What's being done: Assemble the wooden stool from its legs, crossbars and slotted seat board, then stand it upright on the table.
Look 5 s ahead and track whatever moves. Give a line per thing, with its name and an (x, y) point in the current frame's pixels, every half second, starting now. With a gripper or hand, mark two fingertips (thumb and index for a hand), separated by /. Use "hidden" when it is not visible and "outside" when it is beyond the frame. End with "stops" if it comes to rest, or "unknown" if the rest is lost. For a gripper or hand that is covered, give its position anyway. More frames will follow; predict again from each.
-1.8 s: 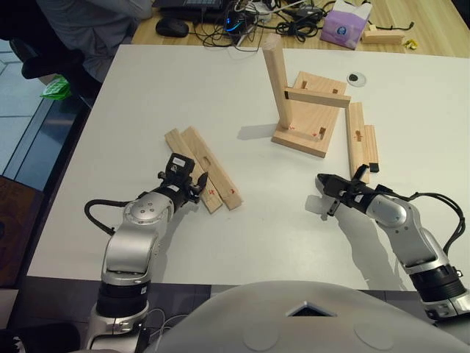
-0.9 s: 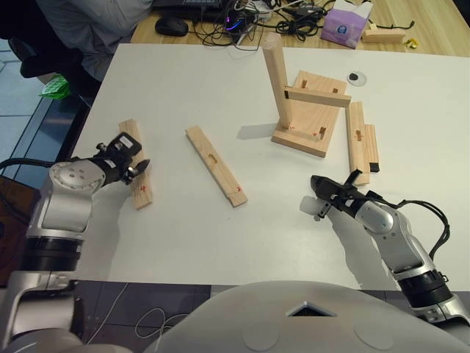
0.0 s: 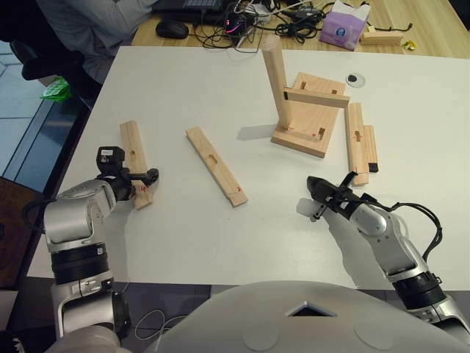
wooden leg marked 4: (136, 165) (139, 119) (143, 73) (180, 38) (225, 15) (211, 11) (248, 22) (242, 17) (236, 12) (243, 13) (303, 40)
black smartphone: hidden hidden hidden hidden hidden (137, 20) (154, 21) stops
black computer mouse: (172, 27) (172, 26) (171, 25) (170, 24) (169, 23) (170, 23) (186, 28) stops
left gripper: (122, 166)/(156, 174) (127, 137)/(159, 141) (133, 109)/(162, 109) (165, 55)/(201, 61) (203, 0)/(249, 12) (189, 0)/(236, 0) (230, 16)/(259, 43) (222, 10)/(265, 27) (214, 5)/(271, 12) (211, 9)/(277, 11) (233, 57)/(280, 67)
right gripper: (308, 181)/(309, 176) (312, 142)/(315, 138) (317, 103)/(320, 99) outside outside (257, 0)/(283, 0) (253, 0)/(275, 0) outside outside outside outside
human hand: outside outside outside outside outside (125, 9)/(128, 29) (149, 11)/(141, 21) outside outside outside outside

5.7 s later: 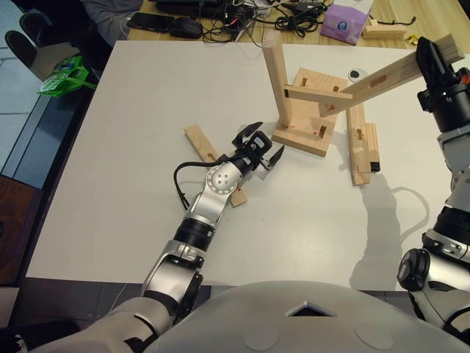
wooden leg marked 4: (386, 78) (381, 85) (376, 91) (377, 88) (385, 80) (372, 83) (354, 93) (346, 100) (351, 114) (354, 112) (354, 108)
wooden leg marked 2: (217, 165) (217, 165) (217, 165) (217, 165) (211, 169) (206, 172) stops
slotted seat board with attached leg and crossbar: (304, 107) (304, 107) (304, 107) (304, 107) (258, 113) (238, 124) (254, 132) (270, 135) (274, 136) (279, 135) (282, 133)
left gripper: (262, 123)/(284, 146) (265, 115)/(290, 129) (269, 107)/(297, 113) (281, 118)/(295, 121) (238, 131)/(251, 132) (220, 145)/(232, 146) (235, 155)/(257, 162) (250, 163)/(285, 175) (249, 167)/(285, 182) (255, 167)/(297, 181) (257, 160)/(299, 171)
right gripper: (421, 39)/(433, 42) (414, 48)/(426, 51) (408, 57)/(419, 60) (408, 52)/(421, 57) (419, 42)/(431, 46) (402, 42)/(414, 45) (379, 51)/(392, 53) (368, 58)/(381, 60) (371, 76)/(384, 76) (367, 75)/(381, 74) (365, 73)/(378, 71)

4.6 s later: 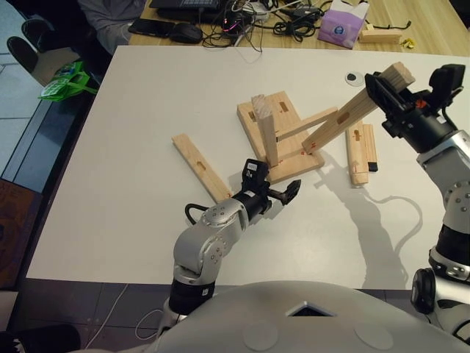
slotted seat board with attached leg and crossbar: (280, 135) (283, 132) (285, 131) (287, 131) stops
left gripper: (257, 166)/(300, 180) (257, 158)/(299, 169) (259, 156)/(299, 164) (266, 156)/(301, 165) (266, 158)/(299, 167) (267, 157)/(299, 166) (264, 154)/(293, 161) (261, 152)/(289, 158) (262, 153)/(290, 158) (263, 153)/(292, 159) (265, 154)/(294, 161)
right gripper: (366, 74)/(380, 72) (364, 73)/(378, 71) (362, 71)/(375, 69) (362, 68)/(374, 66) (363, 66)/(375, 65) (362, 67)/(374, 65) (362, 66)/(374, 64) (358, 68)/(371, 66) (348, 75)/(363, 70) (338, 82)/(355, 74) (352, 43)/(370, 38)

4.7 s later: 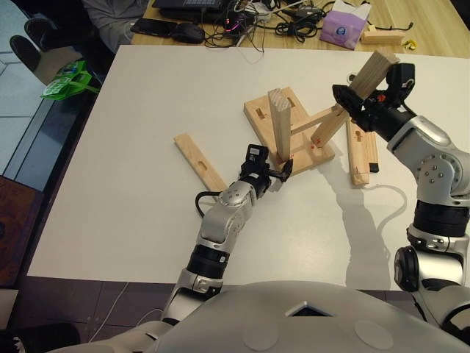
wooden leg marked 4: (351, 101) (357, 103) (353, 103) (352, 102) (358, 97) (367, 90) (361, 63) (361, 63) (365, 55) (379, 46) (366, 52)
slotted seat board with attached leg and crossbar: (289, 130) (290, 133) (288, 133) (287, 131) (293, 129) (303, 127) (311, 114) (311, 114) (316, 113) (361, 118) (362, 121)
slotted wooden leg: (358, 143) (358, 143) (358, 143) (358, 143) (358, 143) (358, 143) (366, 138) (367, 140) (369, 140) (410, 138) (408, 139)
short wooden crossbar with black tip: (372, 148) (372, 148) (372, 148) (372, 148) (372, 148) (372, 148) (380, 146) (380, 146) (382, 147) (421, 151) (419, 151)
left gripper: (263, 153)/(292, 159) (267, 155)/(295, 163) (265, 156)/(292, 165) (258, 141)/(292, 151) (270, 137)/(308, 150) (297, 146)/(334, 163) (297, 129)/(338, 146) (295, 118)/(338, 138) (270, 155)/(301, 177) (271, 155)/(302, 177) (267, 144)/(300, 164)
right gripper: (333, 85)/(352, 76) (365, 14)/(383, 13) (313, 99)/(319, 95) (304, 114)/(307, 110) (350, 71)/(353, 66) (419, 6)/(424, 1) outside (375, 0)/(386, 0) (296, 104)/(312, 99) (385, 114)/(395, 110) (367, 128)/(375, 124)

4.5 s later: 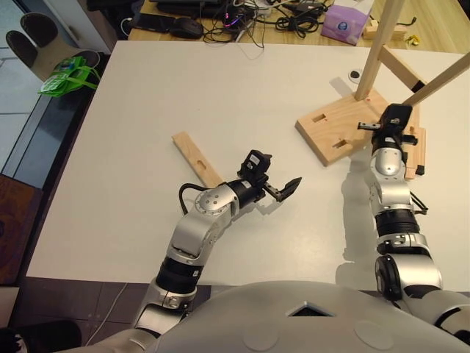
wooden leg marked 4: (379, 46) (366, 52) (353, 59) (342, 65) (340, 68) stops
slotted seat board with attached leg and crossbar: (361, 118) (362, 121) (362, 125) (362, 129) (358, 136) stops
short wooden crossbar with black tip: (421, 151) (419, 151) (418, 151) (418, 152) (422, 152) (418, 152) (416, 151) (424, 150) (402, 79) (333, 16) (270, 24)
left gripper: (271, 155)/(302, 177) (267, 144)/(300, 164) (263, 132)/(298, 151) (253, 116)/(292, 134) (225, 87)/(271, 103) (210, 89)/(257, 101) (211, 88)/(258, 101) (160, 35)/(215, 46) (154, 0)/(230, 4) (201, 0)/(275, 0) (229, 0)/(268, 0)
right gripper: (385, 114)/(395, 110) (367, 128)/(375, 124) (349, 143)/(356, 139) (342, 160)/(347, 155) (377, 181)/(383, 173) (405, 177)/(424, 170) (406, 161)/(427, 162) (417, 156)/(434, 160) (391, 83)/(416, 81) (323, 27)/(351, 9) (272, 48)/(292, 20)

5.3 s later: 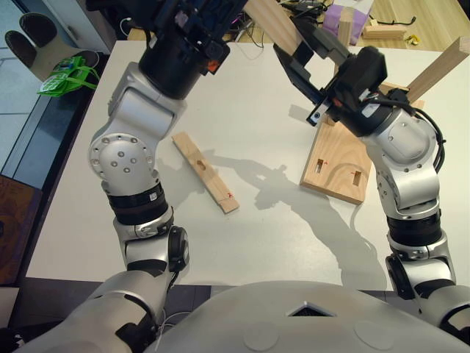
wooden leg marked 2: (206, 172) (206, 172) (206, 172) (206, 172) (206, 172) (206, 172) (199, 171) (203, 184) (217, 206) (218, 206) (238, 195)
short wooden crossbar with black tip: (270, 19) (270, 18) (235, 32) (190, 116) (179, 137) (186, 142) (179, 139) (187, 151) (195, 139) (176, 163) (200, 196)
left gripper: (231, 0)/(253, 0) (231, 0)/(250, 0) (205, 12)/(221, 10) (173, 99)/(186, 93) (162, 119)/(171, 115) (169, 125)/(178, 121) (162, 121)/(171, 118) (172, 132)/(182, 129) (184, 117)/(198, 115) (179, 147)/(190, 150) (210, 184)/(218, 192)
right gripper: (274, 44)/(294, 18) (274, 43)/(293, 17) (289, 75)/(314, 44) (305, 133)/(342, 88) (298, 130)/(333, 86) (298, 133)/(335, 90) (297, 134)/(334, 92) (297, 134)/(334, 94) (297, 135)/(334, 95) (301, 138)/(338, 101) (296, 166)/(323, 128)

